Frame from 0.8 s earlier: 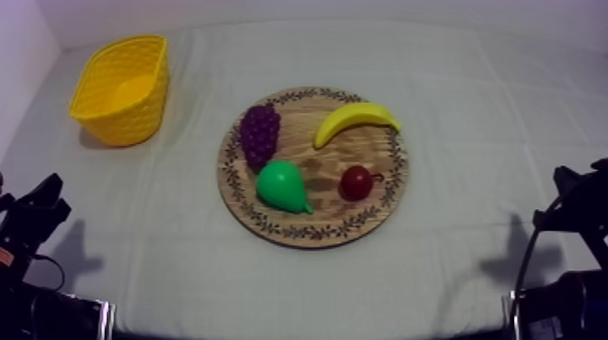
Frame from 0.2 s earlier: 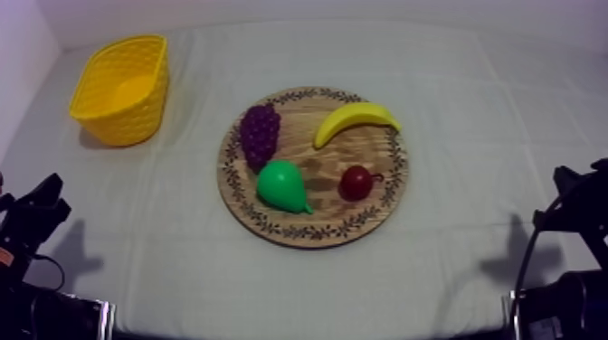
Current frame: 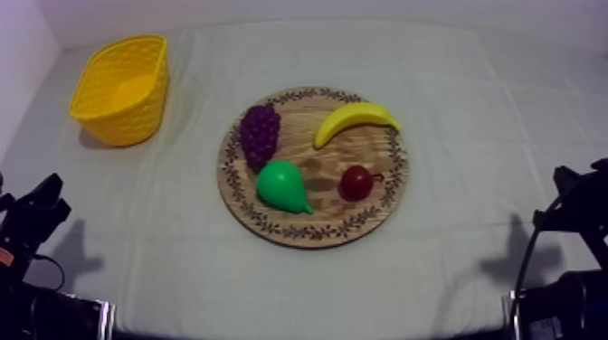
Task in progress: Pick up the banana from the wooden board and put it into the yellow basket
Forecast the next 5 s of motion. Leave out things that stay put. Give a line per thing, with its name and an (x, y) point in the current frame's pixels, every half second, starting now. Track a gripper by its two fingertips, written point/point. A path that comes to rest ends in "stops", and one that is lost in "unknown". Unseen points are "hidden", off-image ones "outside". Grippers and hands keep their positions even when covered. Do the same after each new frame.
robot's left gripper: (59, 180)/(59, 180) (59, 179)/(59, 179) (58, 113)/(59, 113) outside (295, 17)/(296, 18) (308, 82)/(309, 84) (298, 95)/(302, 99) (285, 75)/(327, 122) (306, 80)/(346, 124) (320, 86)/(354, 126) (327, 94)/(355, 121)

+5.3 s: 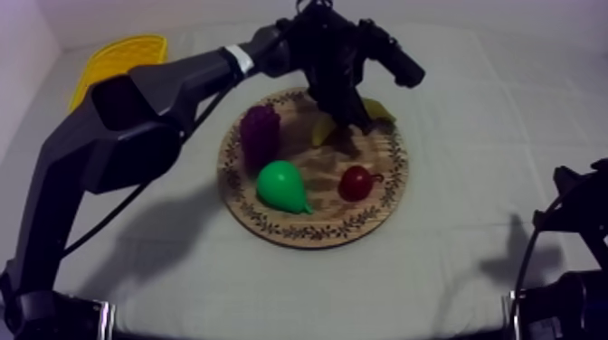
yellow banana: (351, 115) (273, 84) (196, 53) (119, 23) (122, 61) (123, 88) (125, 98) stops
robot's left gripper: (328, 111)/(345, 128) (324, 87)/(341, 101) (208, 1)/(229, 9) (105, 45)/(124, 46) (113, 86)/(132, 86) (118, 89)/(138, 89) (114, 87)/(138, 88) (124, 80)/(125, 80) (80, 122)/(80, 122) (60, 184)/(61, 184) (58, 187)/(59, 187)

